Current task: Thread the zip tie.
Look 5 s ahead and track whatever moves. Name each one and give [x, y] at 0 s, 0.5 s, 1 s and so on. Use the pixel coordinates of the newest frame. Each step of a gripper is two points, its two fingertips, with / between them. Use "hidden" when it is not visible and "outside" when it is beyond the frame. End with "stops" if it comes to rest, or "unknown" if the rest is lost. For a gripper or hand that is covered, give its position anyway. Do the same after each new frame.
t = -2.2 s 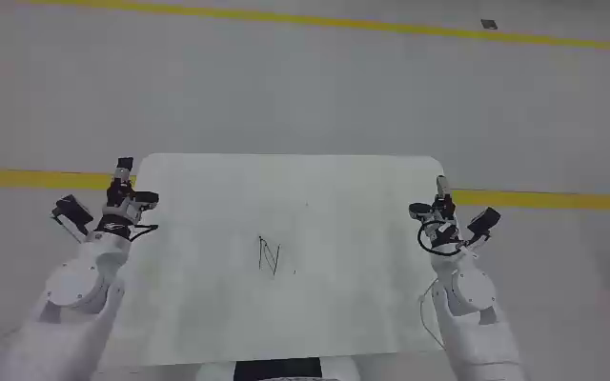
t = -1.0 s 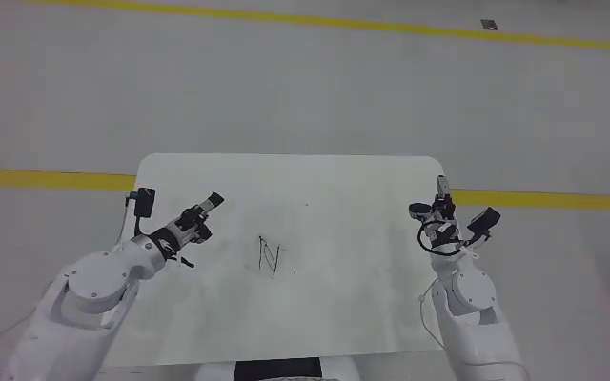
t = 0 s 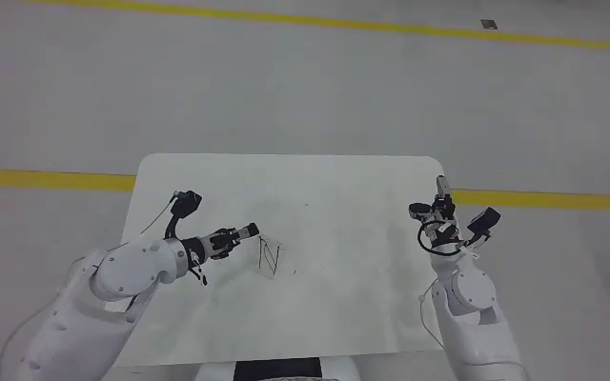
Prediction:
robot's left gripper: [222, 244]/[256, 228] [222, 244]/[256, 228] [223, 246]/[266, 241] [217, 243]/[263, 241] [226, 242]/[276, 253] [227, 246]/[278, 260] [236, 249]/[287, 266] [235, 250]/[286, 264] [237, 250]/[287, 264] [239, 249]/[289, 260] [250, 252]/[276, 257]

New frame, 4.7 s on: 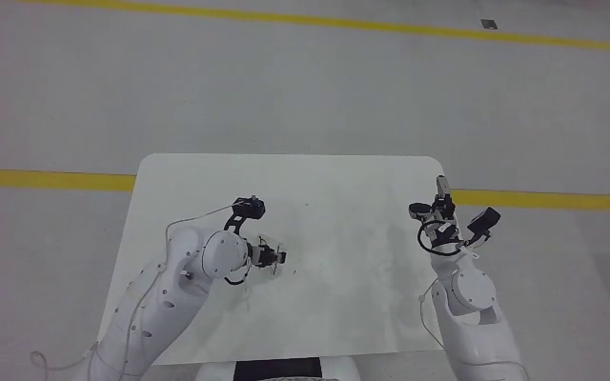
robot's left gripper: [239, 249]/[287, 258] [259, 254]/[267, 255] [264, 257]/[270, 258] [266, 257]/[270, 257] [265, 255]/[271, 256] [264, 255]/[274, 256] [268, 254]/[268, 254] [266, 253]/[267, 253] [264, 253]/[264, 253] [266, 253]/[267, 253] [263, 253]/[270, 254]

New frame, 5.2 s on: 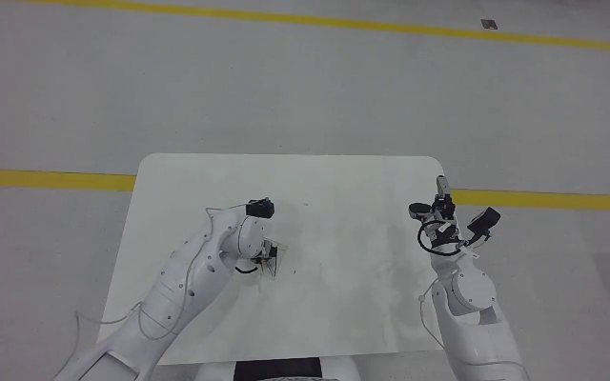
black zip tie: [264, 254] [264, 254] [264, 254] [266, 255] [267, 256] [262, 255] [260, 254] [256, 244] [249, 228] [242, 211] [244, 212]
robot's left gripper: [262, 253]/[271, 254] [262, 251]/[271, 253] [265, 250]/[270, 251] [263, 253]/[272, 254] [267, 253]/[267, 253] [262, 252]/[263, 252] [260, 243]/[260, 243] [263, 246]/[263, 246] [264, 246]/[264, 246] [243, 205]/[244, 205] [246, 204]/[247, 204]

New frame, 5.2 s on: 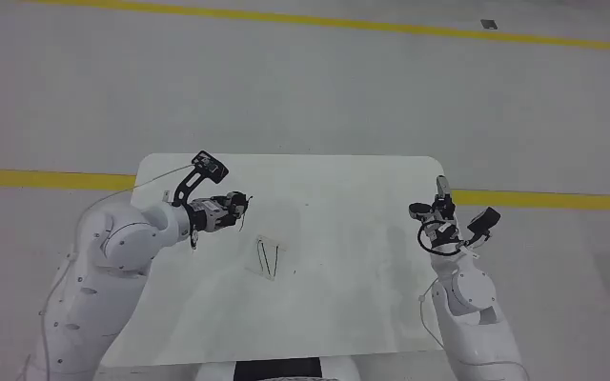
black zip tie: [245, 212] [242, 197] [243, 193] [245, 198] [245, 200] [246, 202] [250, 207] stops
robot's left gripper: [246, 204]/[247, 204] [241, 188]/[242, 188] [245, 184]/[246, 185] [248, 194]/[249, 195] [248, 194]/[249, 195] [249, 196]/[249, 196] [257, 205]/[257, 206] stops
robot's right gripper: [443, 174]/[416, 205] [443, 174]/[416, 205] [443, 174]/[416, 205] [438, 172]/[412, 202] [343, 181]/[338, 217] [330, 183]/[324, 223] [311, 189]/[305, 234] [301, 193]/[291, 243] [289, 187]/[279, 241] [281, 192]/[274, 242] [271, 205]/[268, 223]

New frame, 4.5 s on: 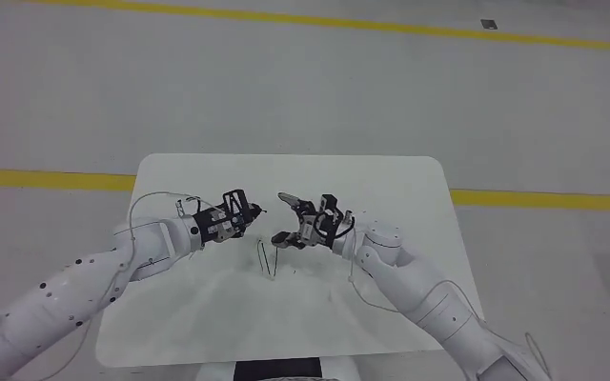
black zip tie: [254, 211] [254, 211] [254, 211] [254, 210] [254, 210] [257, 209] [268, 207] [279, 204] [290, 201] [299, 194] [305, 184]
robot's left gripper: [258, 208]/[258, 209] [258, 208]/[258, 209] [258, 208]/[258, 209] [258, 208]/[258, 209] [258, 208]/[258, 209] [258, 208]/[258, 209] [246, 184]/[262, 227] [233, 183]/[257, 239] [222, 184]/[252, 226] [223, 174]/[251, 206] [211, 162]/[241, 189]
robot's right gripper: [281, 192]/[274, 242] [271, 205]/[268, 223] [265, 208]/[264, 217] [264, 209]/[263, 213] [264, 208]/[263, 213] [265, 210]/[265, 211] [277, 203]/[277, 204] [284, 206]/[284, 206] [301, 202]/[301, 202] [305, 201]/[305, 202] [306, 198]/[306, 198]

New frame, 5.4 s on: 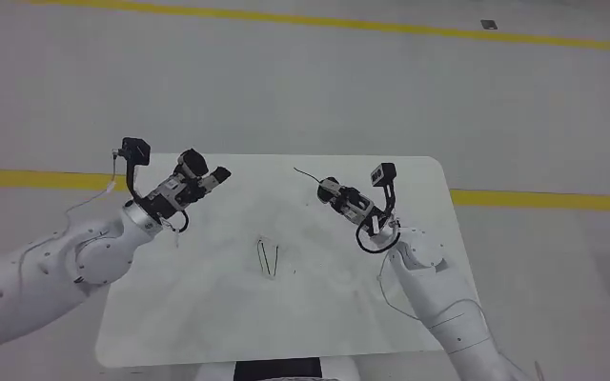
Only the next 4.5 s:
black zip tie: [311, 176] [309, 179] [305, 181] [298, 187] [274, 208] [262, 215] [252, 225] [244, 229] [238, 227] [237, 227]
robot's left gripper: [199, 156]/[226, 173] [197, 155]/[213, 147] [190, 194]/[176, 168] [189, 210]/[173, 187] [212, 220]/[198, 202] [218, 224]/[205, 206] [236, 230]/[213, 205] [245, 229]/[225, 204] [250, 235]/[229, 210] [253, 238]/[235, 214]
robot's right gripper: [320, 182]/[319, 182] [318, 184]/[318, 184] [316, 187]/[316, 187] [307, 195]/[307, 195] [285, 216]/[285, 216] [278, 218]/[278, 218] [269, 229]/[269, 229] [256, 231]/[256, 231] [253, 225]/[253, 225] [250, 230]/[250, 231]

